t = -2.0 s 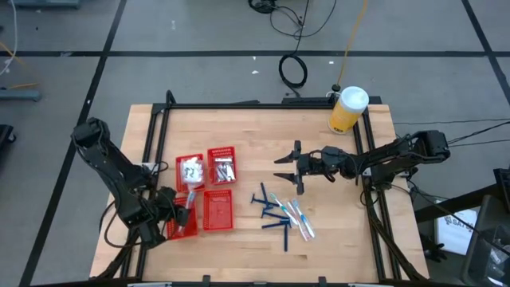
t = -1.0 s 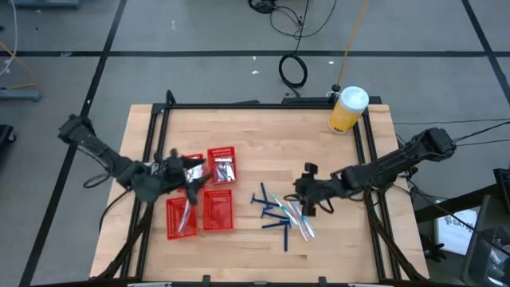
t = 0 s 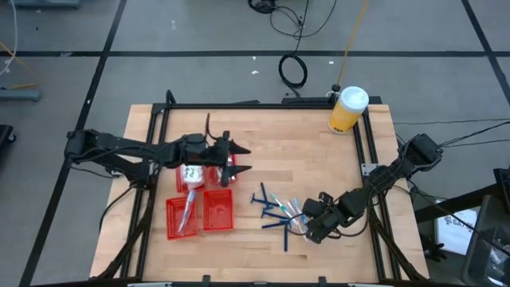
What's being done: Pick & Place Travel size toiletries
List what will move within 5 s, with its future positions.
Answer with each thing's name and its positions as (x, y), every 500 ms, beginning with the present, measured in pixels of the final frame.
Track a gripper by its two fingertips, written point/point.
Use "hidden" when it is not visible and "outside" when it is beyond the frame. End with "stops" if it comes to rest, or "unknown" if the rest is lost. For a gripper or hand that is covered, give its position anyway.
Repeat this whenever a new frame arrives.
blue wrapped toothbrush: (304, 218) (303, 218) (305, 209) (304, 184) (290, 162) (286, 156) (285, 157) (284, 157) (283, 157) (264, 159) (232, 162)
blue razor: (275, 215) (274, 215) (267, 217) stops
robot's left gripper: (252, 153)/(252, 167) (258, 157)/(257, 171) (258, 161)/(257, 176) (258, 161)/(257, 176) (258, 158)/(257, 173) (262, 151)/(263, 166) (279, 146)/(281, 161) (280, 145)/(281, 161) (280, 148)/(281, 158) (280, 152)/(280, 154) (249, 144)/(250, 146)
robot's right gripper: (306, 225)/(309, 216) (303, 226)/(306, 218) (310, 208)/(311, 206) (306, 184)/(307, 183) (289, 159)/(289, 158) (283, 153)/(283, 152) (282, 157)/(282, 156) (282, 158)/(282, 157) (282, 158)/(282, 157) (282, 159)/(282, 157) (282, 166)/(282, 152)

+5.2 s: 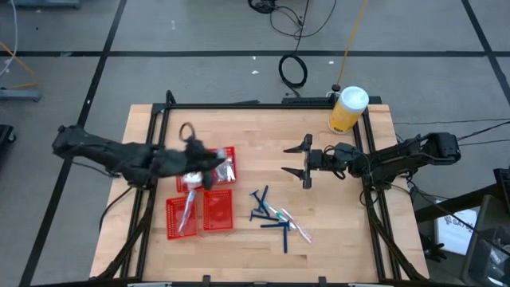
blue wrapped toothbrush: (219, 163) (205, 181) (190, 199) (181, 211) stops
pink wrapped toothbrush: (296, 226) (296, 226) (296, 226) (296, 226) (296, 226) (296, 226) (296, 226) (298, 217) (300, 202) (302, 187) (279, 171)
robot's left gripper: (226, 156)/(227, 157) (192, 193)/(193, 194) (179, 204)/(184, 206) (180, 196)/(187, 200) (202, 180)/(208, 187) (244, 194)/(242, 205) (263, 183)/(261, 193) (258, 178)/(257, 181) (223, 181)/(223, 181) (200, 167)/(200, 167) (203, 171)/(203, 171)
robot's right gripper: (282, 167)/(282, 151) (281, 167)/(282, 152) (281, 167)/(282, 152) (281, 167)/(282, 152) (279, 184)/(278, 170) (293, 217)/(293, 202) (302, 236)/(304, 223) (303, 230)/(307, 220) (305, 218)/(305, 217) (312, 195)/(313, 194) (276, 171)/(276, 170)

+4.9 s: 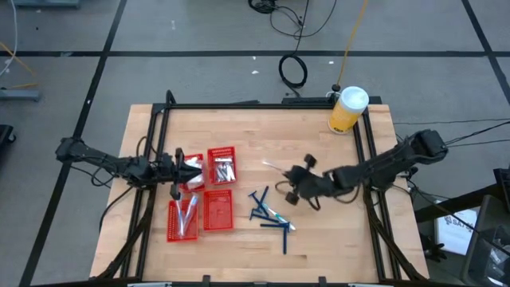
pink wrapped toothbrush: (282, 171) (267, 175) (262, 176) (257, 180) (254, 182) (254, 181) (246, 179) (224, 174) (201, 192) (190, 207) (189, 210)
robot's left gripper: (204, 172)/(204, 172) (204, 171)/(204, 173) (210, 170)/(210, 176) (233, 168)/(234, 184) (253, 169)/(255, 184) (254, 172)/(255, 184) (254, 176)/(254, 177) (235, 163)/(235, 163) (207, 188)/(207, 188) (192, 209)/(192, 210) (191, 212)/(195, 217)
robot's right gripper: (284, 173)/(284, 172) (263, 176)/(263, 175) (256, 177)/(256, 176) (249, 180)/(249, 179) (249, 185)/(249, 184) (249, 183)/(249, 182) (249, 187)/(250, 180) (249, 192)/(250, 176) (252, 193)/(253, 178) stops

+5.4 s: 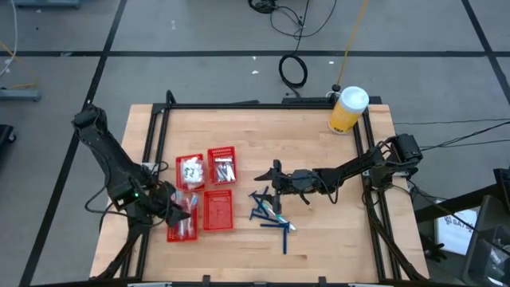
teal and white toothbrush: (279, 217) (279, 217) (279, 217) (282, 213) (285, 208) (285, 208) (281, 199) (271, 177) (259, 176) (256, 178) (254, 174)
robot's left gripper: (186, 210)/(191, 216) (183, 189)/(189, 196) (185, 159)/(190, 171) (216, 186)/(215, 203) (228, 179)/(229, 194) (230, 174)/(232, 188) (230, 170)/(233, 184) (240, 173)/(243, 187) (248, 171)/(250, 186) (250, 167)/(251, 183) (251, 172)/(251, 173)
robot's right gripper: (253, 194)/(254, 180) (258, 198)/(258, 184) (274, 213)/(276, 200) (278, 219)/(279, 206) (281, 215)/(284, 203) (286, 208)/(288, 201) (285, 199)/(285, 198) (269, 177)/(269, 177) (256, 177)/(256, 177) stops

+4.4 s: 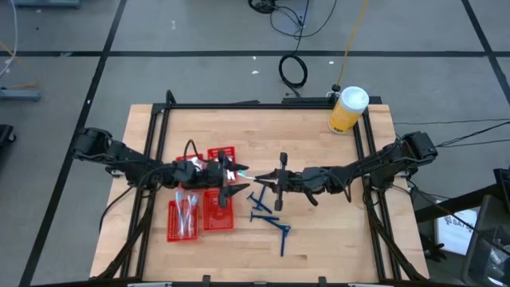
teal and white toothbrush: (257, 179) (254, 175) (240, 171) (209, 186) (188, 213) (187, 218) (186, 223) stops
robot's left gripper: (250, 169)/(251, 184) (251, 170)/(251, 174) (249, 168)/(249, 169) (210, 174)/(210, 174) (190, 201)/(191, 201) (186, 210)/(187, 211) (186, 207)/(190, 213) (195, 195)/(192, 209) (203, 200)/(194, 215) (215, 171)/(210, 185) (209, 151)/(206, 164)
robot's right gripper: (255, 178)/(255, 177) (255, 177)/(255, 177) (257, 186)/(258, 176) (261, 191)/(263, 178) (261, 191)/(263, 179) (261, 190)/(263, 179) (261, 190)/(263, 179) (264, 206)/(264, 194) (271, 229)/(271, 217) (282, 249)/(280, 238) (284, 246)/(282, 235)

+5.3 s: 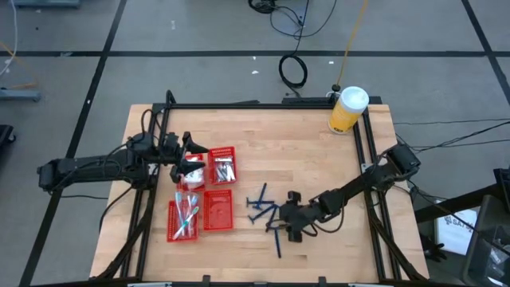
blue razor: (271, 219) (271, 219) (269, 220) (269, 220) (273, 221) (277, 221) (277, 221) (267, 221) (256, 218) (250, 202) (247, 180)
blue razor: (277, 242) (277, 242) (277, 242) (277, 242) (281, 242) (285, 241) (289, 239) (293, 235) stops
robot's left gripper: (210, 151)/(207, 164) (211, 153)/(208, 165) (211, 153)/(208, 165) (211, 153)/(208, 165) (211, 153)/(208, 165) (211, 153)/(208, 165) (211, 153)/(208, 165) (211, 153)/(208, 165) (211, 153)/(208, 165) (212, 153)/(209, 163) (227, 166)/(228, 173)
robot's right gripper: (280, 226)/(280, 215) (279, 218)/(278, 208) (275, 216)/(273, 207) (282, 210)/(281, 203) (274, 212)/(274, 205) (274, 211)/(274, 206) (275, 205)/(275, 205) (264, 205)/(264, 205) (249, 198)/(249, 198) (245, 185)/(245, 185) (249, 161)/(249, 161)

